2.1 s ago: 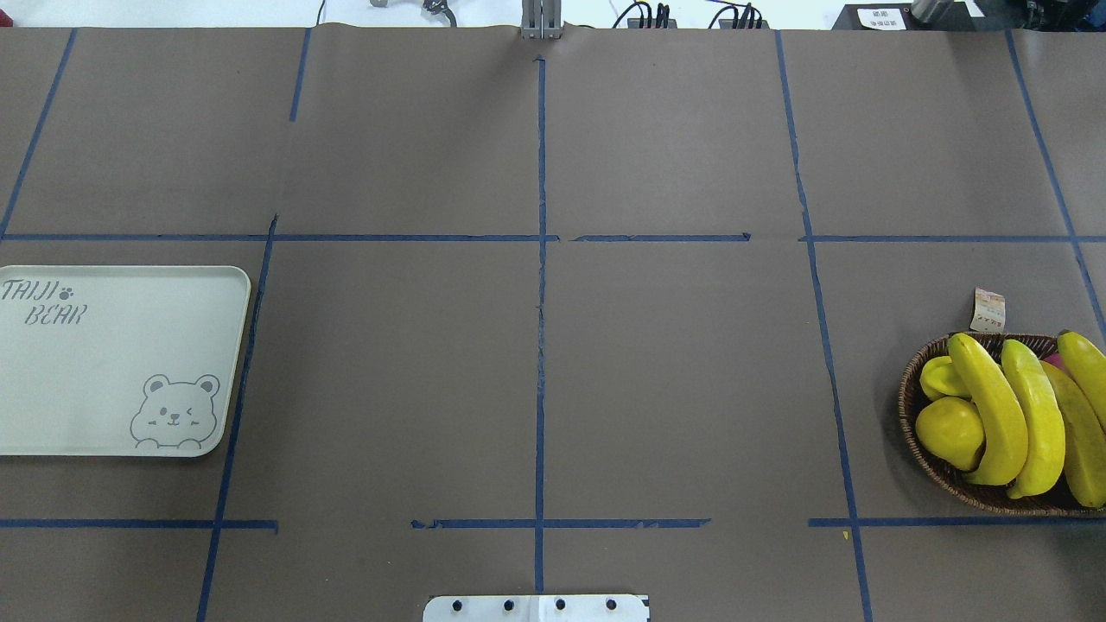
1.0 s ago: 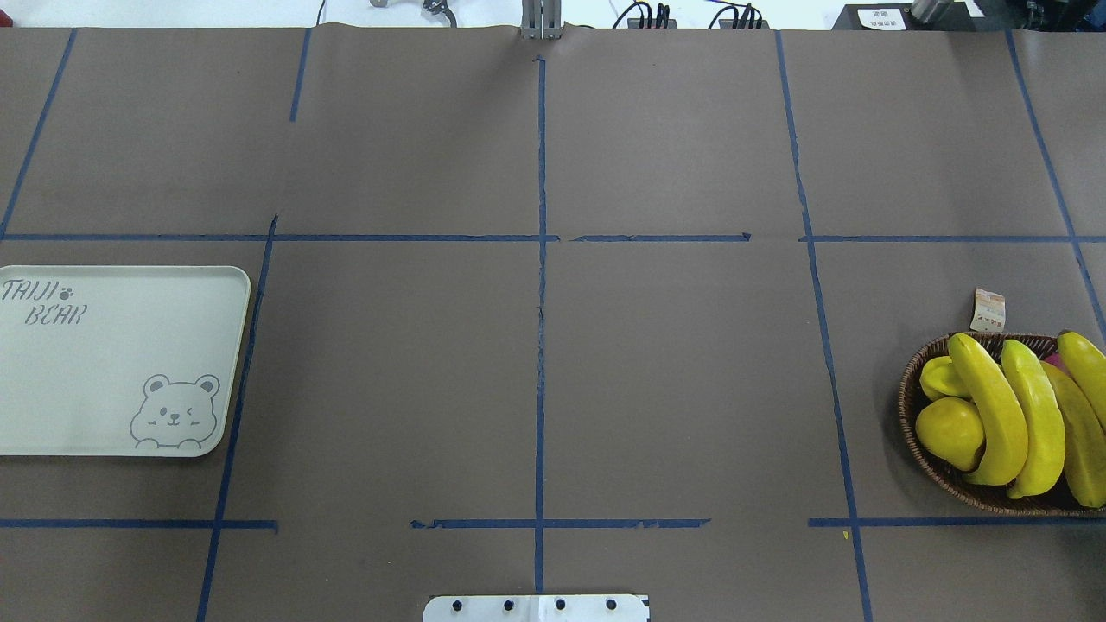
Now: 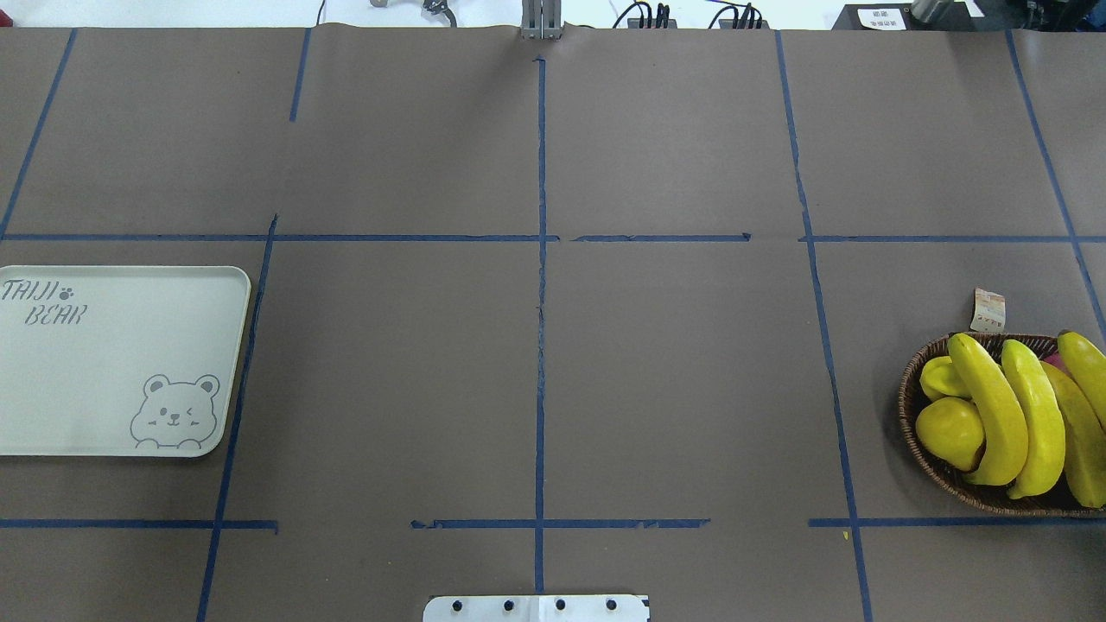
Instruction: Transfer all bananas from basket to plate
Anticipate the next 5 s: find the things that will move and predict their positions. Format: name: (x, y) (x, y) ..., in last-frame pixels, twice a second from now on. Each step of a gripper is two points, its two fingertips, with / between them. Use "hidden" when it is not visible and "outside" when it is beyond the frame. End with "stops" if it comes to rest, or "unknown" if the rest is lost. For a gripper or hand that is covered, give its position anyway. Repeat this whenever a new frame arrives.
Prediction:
yellow banana: (1090, 377) (1090, 377) (1090, 377) (1090, 377) (1098, 366) (1102, 347) (1103, 318) (1080, 284) (928, 271) (727, 319) (624, 355)
robot's left gripper: outside outside outside outside outside outside outside outside outside (36, 207)/(90, 200) (211, 209)/(260, 193)
robot's right gripper: outside outside (1099, 415)/outside (1096, 430)/outside outside outside outside (1093, 330)/outside (892, 276)/(928, 275) (694, 340)/(732, 342) (580, 383)/(617, 386)

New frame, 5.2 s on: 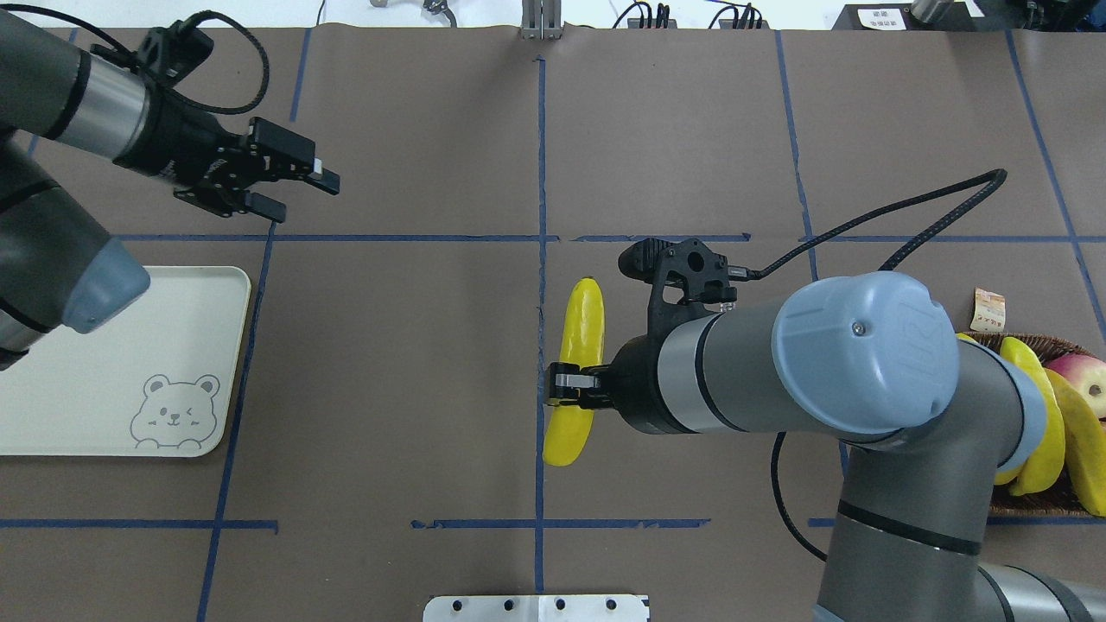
yellow banana: (575, 371) (557, 381) (547, 386) (542, 388) (543, 389) (546, 389) (545, 392) (544, 394) (494, 365) (439, 334) (312, 312)
robot's left gripper: (282, 214)/(332, 189) (436, 261)/(484, 213) (531, 340)/(585, 294) (556, 369)/(609, 328) (555, 369)/(604, 331) (556, 366)/(601, 331) (558, 363)/(593, 336) (557, 363)/(580, 345) (552, 355)/(575, 337) (477, 299)/(498, 282) (326, 274)/(347, 261)
robot's right gripper: (555, 394)/(592, 397) (532, 404)/(569, 406) (522, 410)/(559, 412) (516, 411)/(554, 413) (519, 411)/(557, 413) (521, 412)/(559, 413) (522, 412)/(559, 414) (513, 415)/(567, 416) (506, 416)/(589, 418) (574, 420)/(653, 423) (666, 362)/(740, 374)

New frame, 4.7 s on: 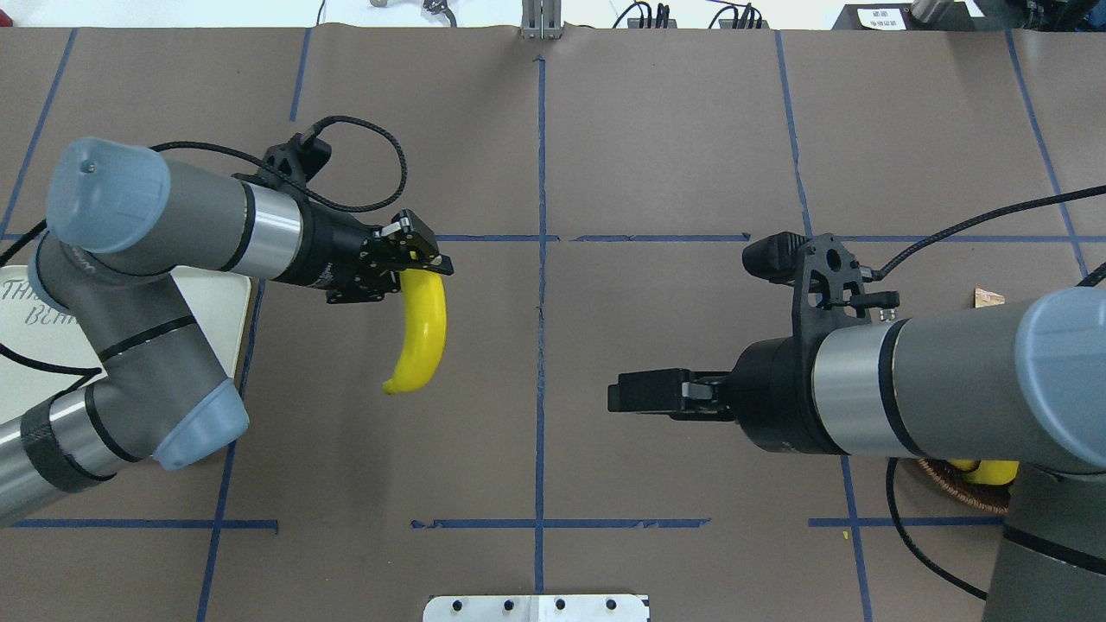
yellow banana: (420, 323) (256, 313) (87, 334) (35, 347) (16, 344) (44, 348) stops
robot's left gripper: (433, 285)/(454, 269) (257, 280)/(280, 269) (98, 309)/(124, 303) (42, 328)/(69, 322) (17, 326)/(45, 322) outside/(54, 309) outside/(48, 264) (28, 249)/(86, 233) (49, 247)/(107, 231) stops
robot's right gripper: (609, 401)/(686, 407) (685, 349)/(758, 362) (697, 339)/(769, 353) (696, 338)/(769, 352) (695, 338)/(768, 352) (719, 334)/(791, 348) (841, 353)/(917, 355) (956, 361)/(1033, 354) (981, 377)/(1059, 373) (980, 401)/(1049, 395) (982, 412)/(1035, 402)

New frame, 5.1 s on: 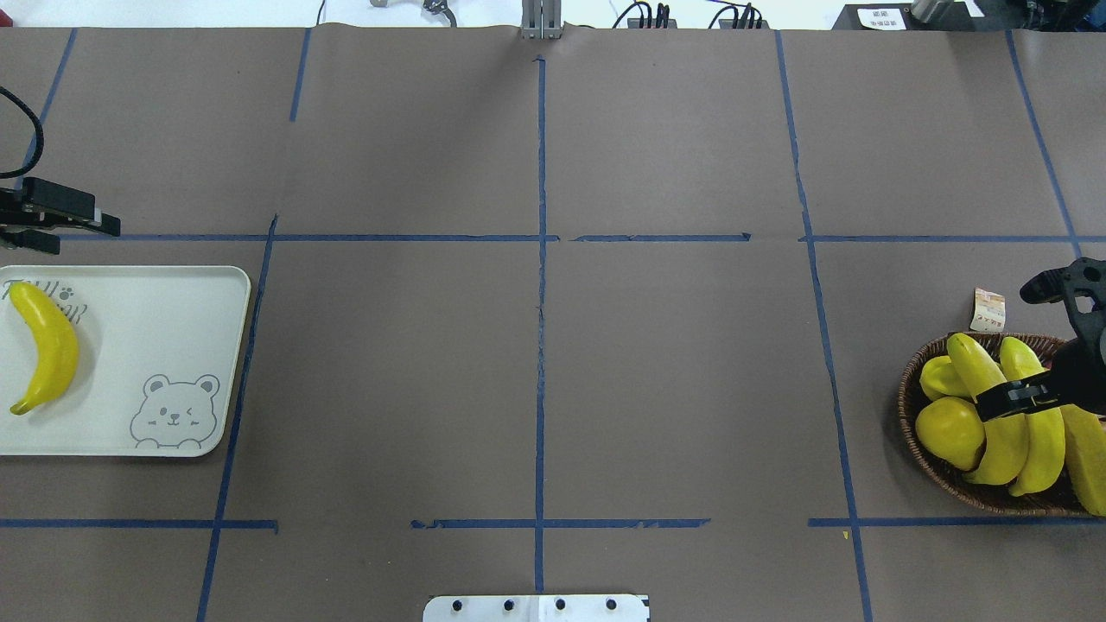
long yellow banana: (994, 409) (994, 409) (992, 409) (990, 409) (990, 409) (988, 410) (975, 399) (945, 365) (827, 336) (677, 329) (588, 342)
robot's left gripper: (58, 246)/(115, 230) (58, 246)/(115, 230) (58, 247)/(115, 231) (58, 247)/(115, 231) (58, 247)/(115, 231) (58, 247)/(115, 231) (59, 247)/(116, 231) (71, 245)/(127, 229) (204, 231)/(258, 207) (327, 233)/(380, 193) (435, 264)/(484, 217)
robot's right gripper: (982, 413)/(1035, 402) (981, 416)/(1031, 406) (977, 419)/(1023, 409) (977, 419)/(1020, 410) (976, 422)/(1020, 412) (981, 422)/(1012, 416) (980, 424)/(1009, 418) (968, 391)/(995, 388) (814, 328)/(840, 327) (662, 340)/(691, 342) (574, 356)/(606, 358)

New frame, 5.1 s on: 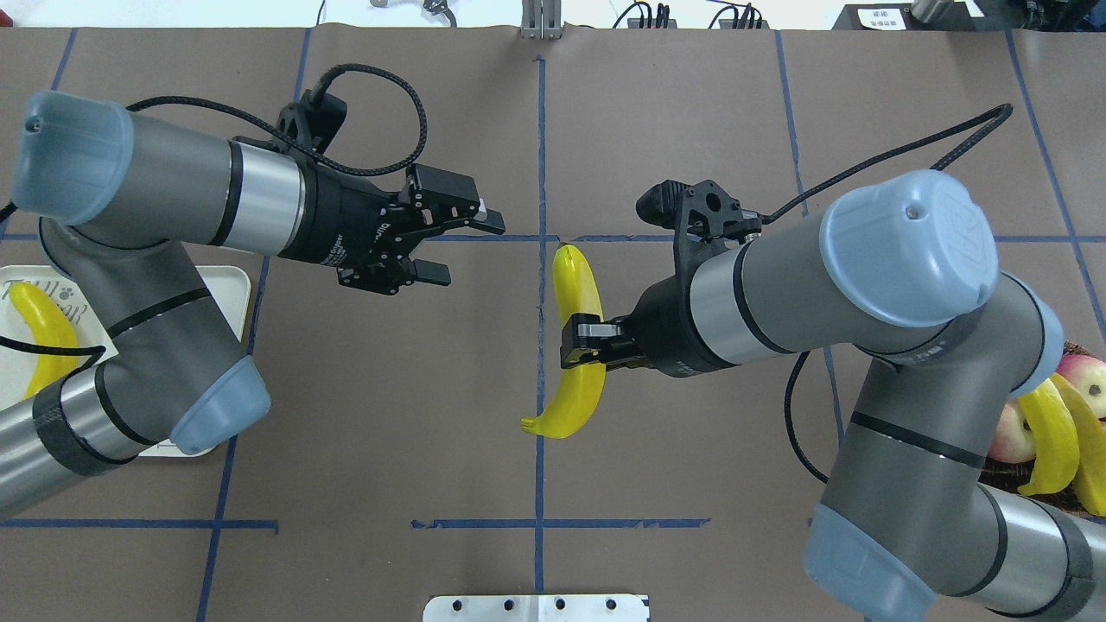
long yellow banana: (575, 344) (558, 353) (553, 359) (553, 364) (552, 367) (475, 349) (311, 349) (162, 373) (104, 374) (96, 357) (109, 349)
robot's left gripper: (449, 272)/(499, 225) (507, 310)/(561, 267) (533, 336)/(584, 298) (554, 336)/(575, 321) (553, 335)/(573, 320) (488, 310)/(508, 296) (315, 319)/(336, 311) (150, 348)/(174, 341) (96, 350)/(122, 343) (90, 334)/(115, 327) (90, 316)/(125, 307)
robot's right gripper: (567, 358)/(599, 361) (546, 369)/(579, 371) (542, 374)/(574, 376) (540, 376)/(573, 377) (523, 370)/(597, 377) (550, 363)/(629, 372) (608, 349)/(683, 361) (624, 346)/(698, 358) stops

